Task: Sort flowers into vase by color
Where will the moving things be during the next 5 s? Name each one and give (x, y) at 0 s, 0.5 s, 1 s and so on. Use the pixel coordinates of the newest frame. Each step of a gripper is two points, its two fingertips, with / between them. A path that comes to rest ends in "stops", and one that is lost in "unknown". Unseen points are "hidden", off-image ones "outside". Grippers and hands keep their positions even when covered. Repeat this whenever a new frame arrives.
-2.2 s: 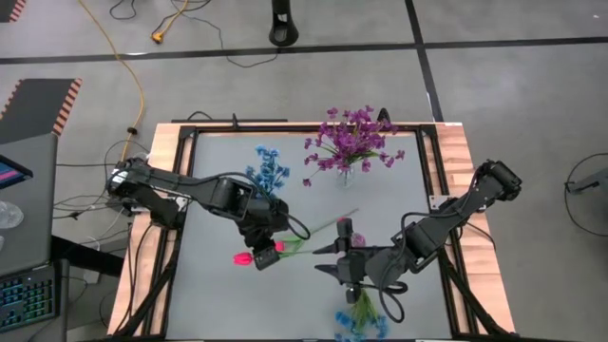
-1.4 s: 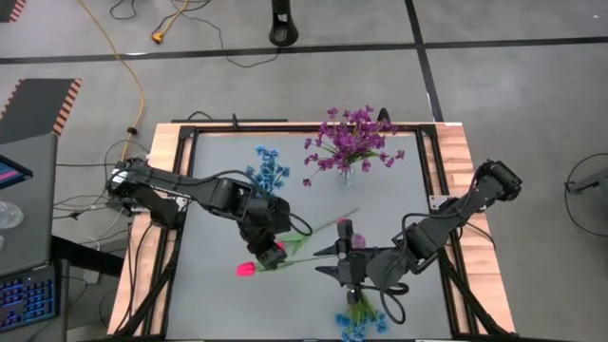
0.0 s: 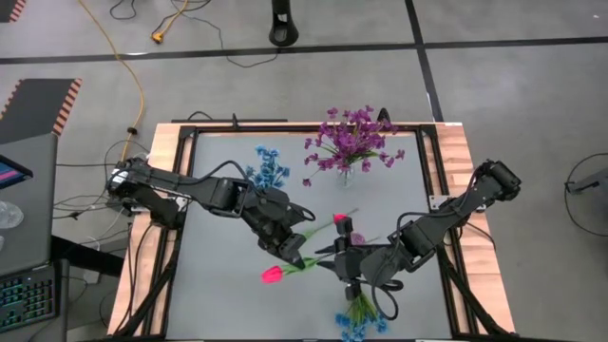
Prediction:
pink tulip: (310, 262) (308, 262) (307, 262) (317, 271) (321, 268) (343, 246) (352, 240) (357, 237) (362, 235) (357, 236) (355, 236)
robot's left gripper: (303, 267)/(303, 267) (306, 262)/(306, 262) (305, 260)/(305, 261) (296, 263)/(295, 269) (281, 258)/(280, 265) (274, 265)/(273, 273) (280, 276)/(278, 283) stops
robot's right gripper: (318, 262)/(316, 252) (317, 257)/(317, 256) (317, 259)/(317, 258) (324, 268)/(324, 267) (329, 263)/(329, 262) (350, 248)/(350, 247) (370, 226)/(370, 225) (384, 224)/(384, 223) (359, 229)/(359, 228) (350, 235)/(350, 234) (350, 235)/(350, 234)

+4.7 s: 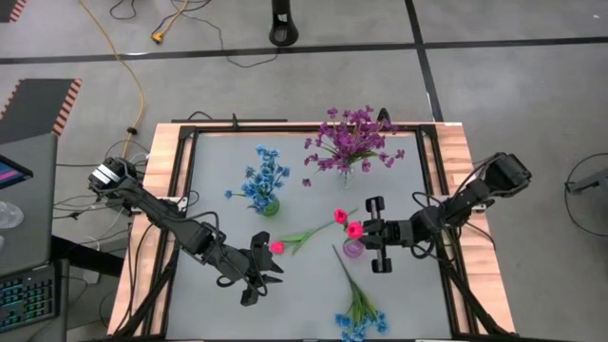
robot's left gripper: (283, 273)/(282, 280) (283, 273)/(282, 280) (283, 273)/(282, 280) (283, 273)/(282, 280) (283, 273)/(282, 280) (283, 273)/(282, 280) (289, 260)/(288, 267) stops
robot's right gripper: (350, 234)/(350, 234) (349, 235)/(349, 233) (347, 234)/(347, 231) (348, 235)/(347, 229) (351, 234)/(352, 221) (371, 233)/(372, 216) (379, 245)/(378, 228) (380, 275)/(376, 258) (377, 282)/(373, 268) (365, 288)/(366, 276) (348, 294)/(354, 285)

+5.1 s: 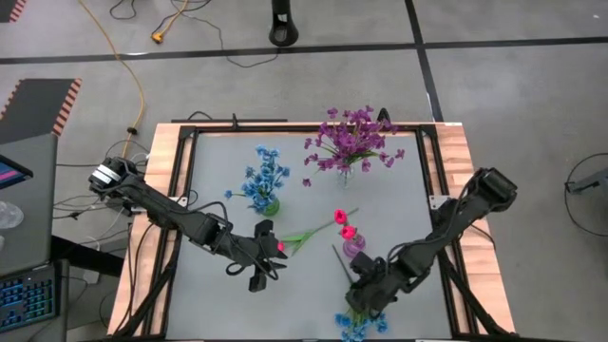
blue flower bunch: (359, 306) (359, 306) (361, 307) (367, 311) (357, 312) (336, 306) (322, 308) (306, 307) (298, 308) stops
robot's left gripper: (287, 259)/(286, 266) (287, 259)/(286, 266) (287, 259)/(286, 266) (287, 259)/(286, 266) (288, 259)/(287, 266) (292, 263)/(288, 275) (295, 259)/(291, 273) (295, 260)/(290, 274) (290, 271)/(283, 283) stops
robot's right gripper: (347, 295)/(355, 286) (352, 293)/(362, 286) (356, 294)/(362, 289) (361, 299)/(362, 298) (351, 303)/(351, 303) (328, 297)/(329, 297) (314, 298)/(314, 298) (298, 292)/(298, 291) (293, 287)/(293, 287) (291, 287)/(292, 287) (287, 284)/(288, 285)

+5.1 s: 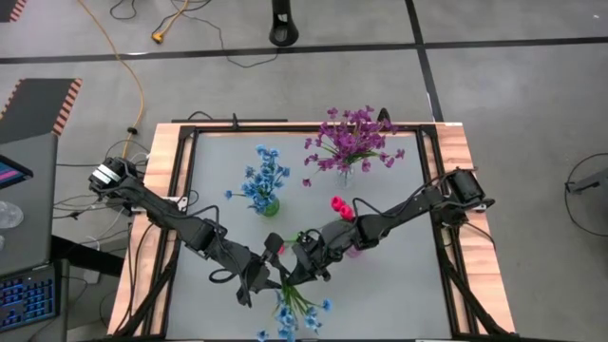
blue flower bunch: (294, 305) (294, 304) (297, 301) (298, 299) (300, 300) (301, 300) (299, 295) (290, 272) (273, 233) (236, 221) (216, 186)
robot's left gripper: (290, 275)/(284, 287) (289, 277)/(285, 284) (287, 280)/(286, 281) (287, 280)/(286, 281) (287, 280)/(286, 281) (287, 279)/(287, 280) (287, 278)/(286, 280) (277, 263)/(276, 264) (265, 235)/(265, 236) (250, 231)/(250, 231) (221, 181)/(221, 181)
robot's right gripper: (287, 284)/(287, 284) (287, 284)/(287, 284) (287, 284)/(287, 284) (286, 283)/(288, 284) (288, 289)/(292, 291) (301, 315)/(305, 316) (309, 329)/(311, 328) (328, 321)/(330, 317) (346, 298)/(347, 291) (349, 296)/(350, 289) (345, 289)/(346, 282)

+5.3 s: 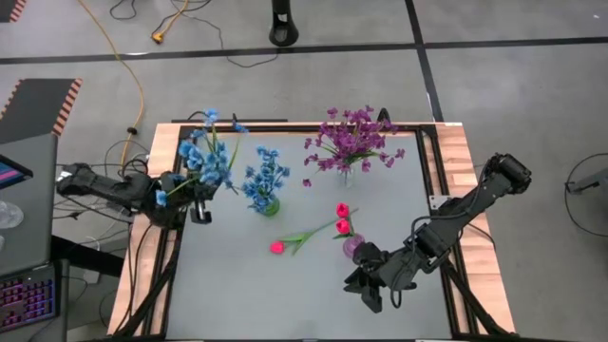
blue flower bunch: (204, 165) (178, 158) (161, 152) (192, 152) (222, 155) (232, 162) (244, 168) (252, 172) (253, 173) stops
robot's left gripper: (225, 175)/(225, 175) (215, 176)/(215, 176) (182, 160)/(182, 161) (216, 162)/(216, 162) (237, 165)/(237, 165) (247, 170)/(247, 171) (256, 175)/(256, 175) (261, 178)/(262, 178) (264, 180)/(264, 180) (263, 179)/(265, 186) (259, 178)/(261, 185)

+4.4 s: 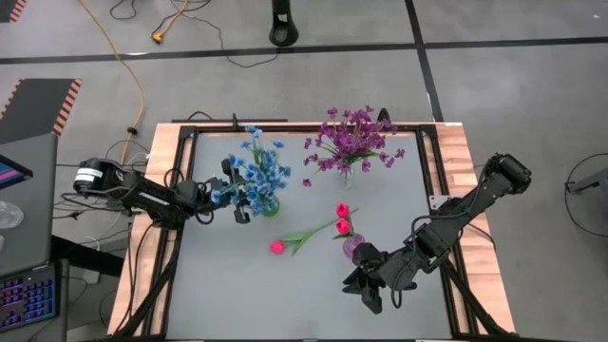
robot's left gripper: (263, 178)/(265, 184) (260, 177)/(262, 185) (253, 179)/(255, 187) (247, 184)/(248, 191) (243, 194)/(244, 201) stops
robot's right gripper: (344, 291)/(344, 283) (344, 291)/(345, 283) (344, 291)/(344, 283) (344, 291)/(345, 283) (358, 279)/(359, 272) (381, 262)/(382, 254) (377, 237)/(379, 229) (376, 225)/(377, 218) (362, 211)/(364, 205) (354, 213)/(355, 206) (351, 217)/(351, 210)

